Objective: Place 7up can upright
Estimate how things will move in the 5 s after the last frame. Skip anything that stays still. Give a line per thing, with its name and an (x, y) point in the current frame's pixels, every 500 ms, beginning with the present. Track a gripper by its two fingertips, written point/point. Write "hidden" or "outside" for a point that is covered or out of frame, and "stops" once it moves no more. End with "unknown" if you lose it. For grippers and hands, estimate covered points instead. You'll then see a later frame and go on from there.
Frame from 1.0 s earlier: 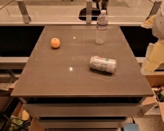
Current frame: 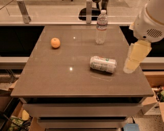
silver 7up can: (103, 64) (103, 64) (103, 64) (103, 63) (104, 61) (105, 57) (106, 54) (107, 51) (107, 48) (108, 45) (116, 43)
robot gripper with yellow fingers: (127, 71)/(130, 27) (117, 74)/(122, 33) (109, 78)/(117, 39) (105, 80)/(113, 43) (104, 81)/(111, 45) (105, 79)/(110, 45) (105, 75)/(109, 42) (102, 70)/(105, 38) (99, 66)/(101, 36) (97, 65)/(100, 36) (98, 65)/(100, 37)

